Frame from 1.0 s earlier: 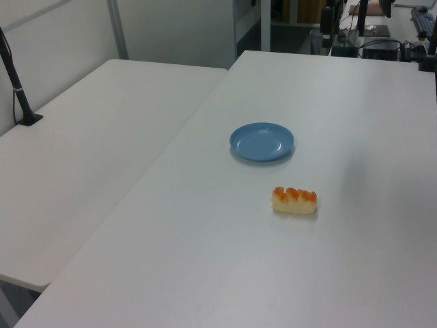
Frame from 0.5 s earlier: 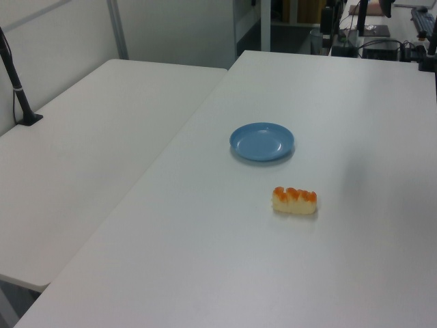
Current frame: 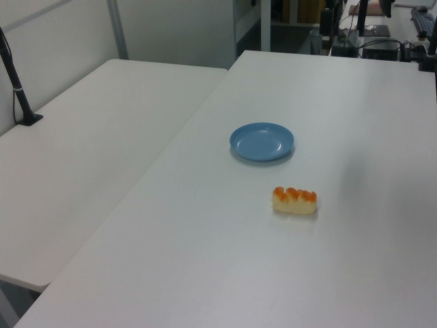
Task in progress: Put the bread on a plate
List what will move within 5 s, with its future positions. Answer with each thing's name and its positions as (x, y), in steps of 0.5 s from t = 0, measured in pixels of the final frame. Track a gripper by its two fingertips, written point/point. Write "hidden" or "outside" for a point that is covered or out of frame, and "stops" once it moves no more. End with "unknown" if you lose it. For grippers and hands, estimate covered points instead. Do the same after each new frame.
bread with orange top: (294, 201) (294, 201) (294, 201) (294, 201) (294, 201) (291, 195) (276, 133) (266, 118) (260, 130) (256, 139) (255, 139)
gripper: (333, 36)/(326, 49) (313, 64)/(309, 77) (297, 121)/(295, 138) (290, 176)/(292, 197) (295, 194)/(297, 217) (293, 199)/(294, 208) (278, 135)/(277, 144) (269, 119)/(267, 128) (262, 130)/(259, 142) (261, 127)/(256, 145) (283, 82)/(276, 96)

